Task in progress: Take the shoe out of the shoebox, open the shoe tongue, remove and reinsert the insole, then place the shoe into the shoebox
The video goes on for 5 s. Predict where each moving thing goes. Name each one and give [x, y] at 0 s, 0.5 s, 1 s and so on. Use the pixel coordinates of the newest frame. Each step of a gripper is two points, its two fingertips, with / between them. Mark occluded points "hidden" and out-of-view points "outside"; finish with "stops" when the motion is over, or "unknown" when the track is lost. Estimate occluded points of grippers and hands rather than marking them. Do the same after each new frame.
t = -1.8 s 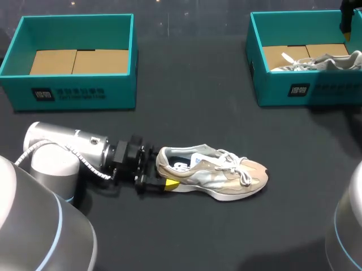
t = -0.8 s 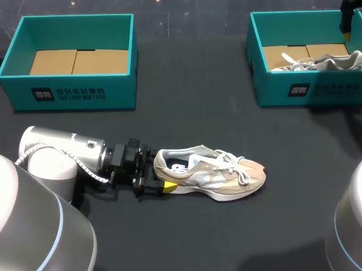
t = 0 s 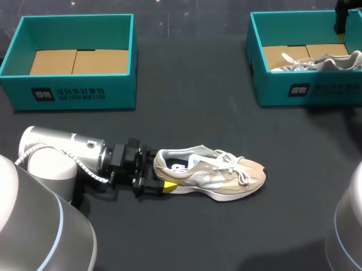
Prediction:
robot's right gripper: [341, 43]/outside [311, 62]/[346, 60] [279, 82]/[314, 80] [275, 83]/[310, 82] [234, 117]/[270, 116] [208, 130]/[244, 129] [206, 129]/[241, 130] [192, 140]/[228, 141] [190, 145]/[225, 146] [187, 152]/[220, 153] [185, 157]/[218, 157]

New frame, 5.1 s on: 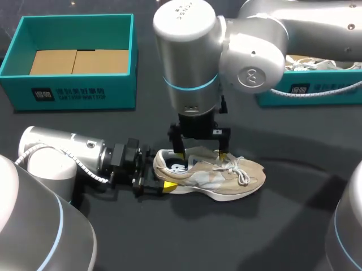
robot's right gripper: [185, 158]/[217, 158] [184, 163]/[216, 162] [181, 165]/[213, 162] [182, 166]/[213, 162] [186, 165]/[216, 161] [195, 165]/[210, 163] [197, 162]/[209, 160] [207, 157]/[208, 157] [219, 149]/[220, 149] [228, 150]/[229, 150] [239, 151]/[240, 151]

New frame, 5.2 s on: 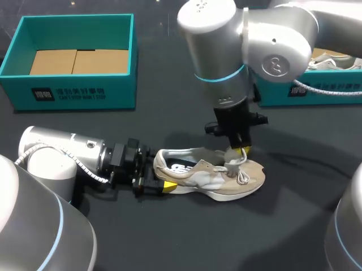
robot's right gripper: [242, 154]/[243, 154] [245, 162]/[257, 161] [250, 165]/[263, 166] [248, 145]/[263, 145] [212, 128]/[225, 126] [189, 139]/[189, 139] [179, 143]/[179, 143] [170, 151]/[170, 151] [174, 160]/[174, 160] [175, 161]/[175, 161] [180, 167]/[180, 167]

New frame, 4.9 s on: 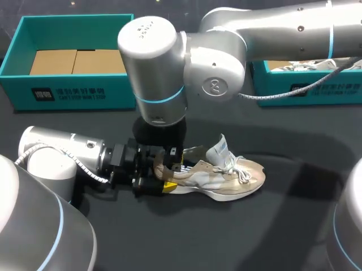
black insole: [210, 174] [210, 174] [210, 174] [210, 174] [210, 174] [210, 174] [210, 174] [210, 173] [207, 169] [195, 163] [189, 161]
robot's right gripper: [178, 166]/[178, 166] [187, 170]/[187, 170] [196, 169]/[196, 169] [198, 173]/[200, 164] [197, 178]/[198, 169] [197, 179]/[198, 178] [199, 179]/[200, 178] [202, 172]/[202, 171] [199, 160]/[199, 159] [185, 155]/[184, 154] [181, 159]/[179, 150]

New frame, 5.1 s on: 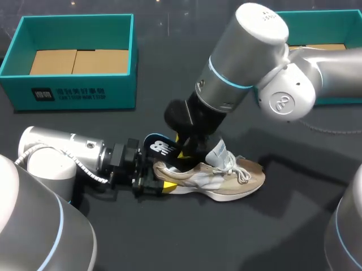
black insole: [189, 160] [189, 160] [189, 160] [189, 160] [188, 160] [184, 157] [175, 147] [176, 133] [184, 116] [193, 104] [211, 105]
robot's right gripper: [181, 159]/[178, 149] [180, 156]/[178, 147] [178, 159]/[177, 150] [176, 161]/[177, 154] [173, 163]/[173, 157] [168, 159]/[168, 158] [157, 150]/[157, 149] [146, 121]/[146, 120] [160, 116]/[160, 114] [179, 98]/[179, 97] [197, 90]/[197, 89]

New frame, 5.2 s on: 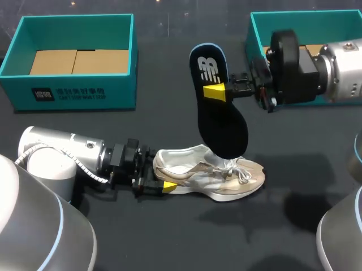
black insole: [218, 105] [227, 111] [233, 123] [238, 133] [240, 137] stops
robot's left gripper: [178, 163]/[176, 185] [178, 163]/[176, 185] [178, 163]/[176, 185] [178, 163]/[176, 185] [178, 163]/[176, 185] [173, 161]/[170, 187] [163, 157]/[158, 183] [160, 156]/[156, 183] [159, 149]/[155, 176] [163, 145]/[160, 173] [169, 145]/[168, 171]
robot's right gripper: [203, 92]/[203, 91] [213, 98]/[212, 96] [221, 110]/[221, 108] [224, 120]/[224, 119] [226, 122]/[226, 121] stops

